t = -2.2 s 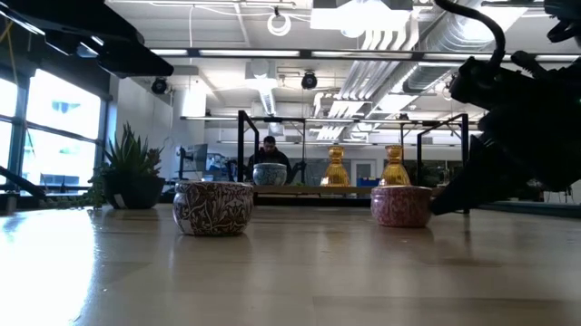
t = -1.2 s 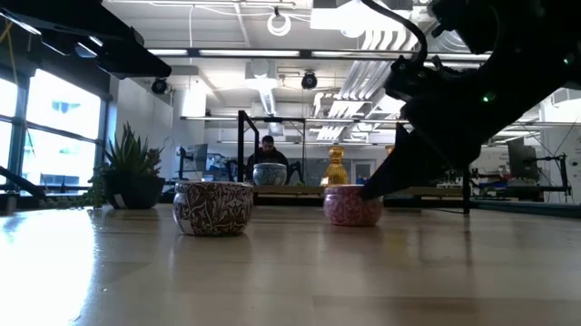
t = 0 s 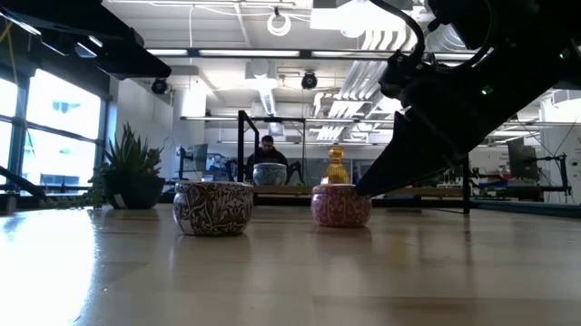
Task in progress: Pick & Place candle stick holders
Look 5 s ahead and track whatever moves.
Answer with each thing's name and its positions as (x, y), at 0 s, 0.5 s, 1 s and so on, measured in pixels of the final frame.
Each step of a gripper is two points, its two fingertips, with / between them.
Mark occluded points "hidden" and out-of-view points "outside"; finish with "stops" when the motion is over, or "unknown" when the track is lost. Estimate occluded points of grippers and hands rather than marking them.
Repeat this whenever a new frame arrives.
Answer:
robot's right gripper: (359, 188)/(366, 191) (359, 188)/(366, 192) (360, 190)/(368, 192) (349, 175)/(358, 182) (344, 172)/(357, 182) (344, 171)/(355, 182) (330, 165)/(343, 172) (325, 166)/(341, 174) (321, 182)/(338, 185) stops

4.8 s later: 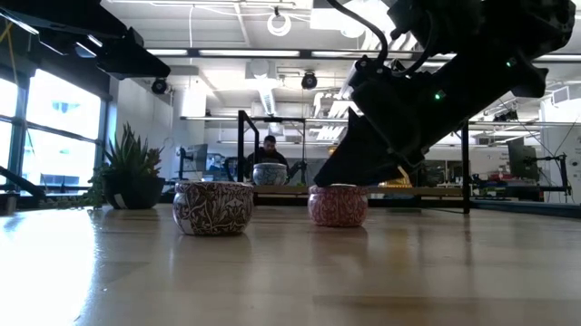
pink patterned ceramic pot: (338, 206) (338, 206) (339, 206) (340, 206) (330, 206) (351, 149) (371, 93) (380, 97) (396, 120) (399, 133) (397, 135)
robot's right gripper: (318, 179)/(340, 186) (322, 184)/(344, 191) (320, 187)/(342, 197) (326, 196)/(344, 204) (322, 201)/(335, 204) (324, 142)/(333, 151) (361, 79)/(370, 91) (371, 89)/(381, 97) (384, 118)/(400, 122) (386, 135)/(404, 138) (383, 133)/(400, 135)

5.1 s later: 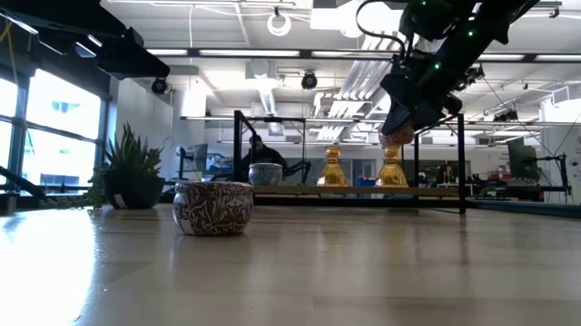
pink patterned ceramic pot: (397, 135) (388, 127) (383, 131) (380, 141) (380, 145) (380, 147) (377, 147) (376, 155) (388, 164) (393, 167) (395, 170)
robot's right gripper: (383, 133)/(400, 134) (373, 118)/(390, 122) (365, 135)/(382, 138) (363, 140)/(383, 144) (363, 147)/(386, 149) (364, 144)/(389, 149) (363, 143)/(389, 149) (356, 154)/(382, 159) (368, 158)/(395, 161) (377, 164)/(404, 166) (378, 168)/(405, 170)

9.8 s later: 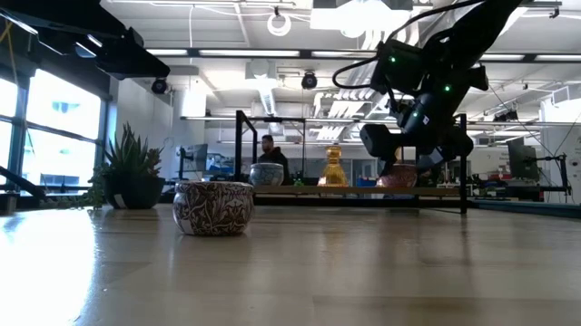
robot's left gripper: (169, 70)/(125, 33) (169, 70)/(125, 33) (169, 70)/(125, 33) (169, 70)/(125, 32) (162, 75)/(113, 34) (60, 53)/outside outside outside outside outside outside
robot's right gripper: (381, 174)/(414, 173) (379, 164)/(415, 162) (349, 112)/(378, 117) (340, 25)/(344, 55) outside/(361, 20) (374, 4)/(364, 36) (377, 7)/(366, 40) (379, 8)/(367, 41) (378, 5)/(367, 42) stops

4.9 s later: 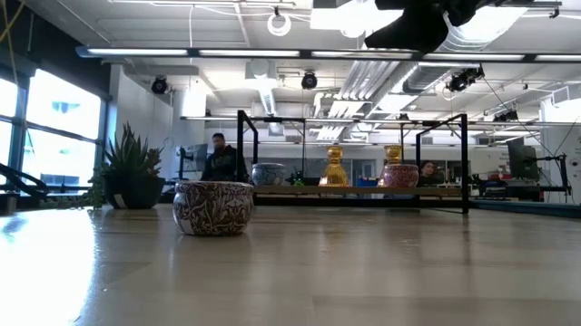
amber glass candlestick holder: hidden hidden hidden hidden hidden (2, 163) (88, 136) (214, 87) (271, 79) (280, 108) (276, 141)
robot's left gripper: outside outside outside outside outside outside (95, 105)/(68, 82) (217, 52)/(198, 28) (278, 54)/(273, 45) (278, 99)/(277, 95) (275, 132)/(274, 130)
robot's right gripper: (378, 3)/(367, 41) (377, 3)/(367, 41) outside/(365, 38) outside/(366, 38) outside/(368, 33) outside/(370, 31) outside/(381, 19) outside/(389, 12) outside/(390, 16) outside/(392, 28) (396, 11)/(387, 38)

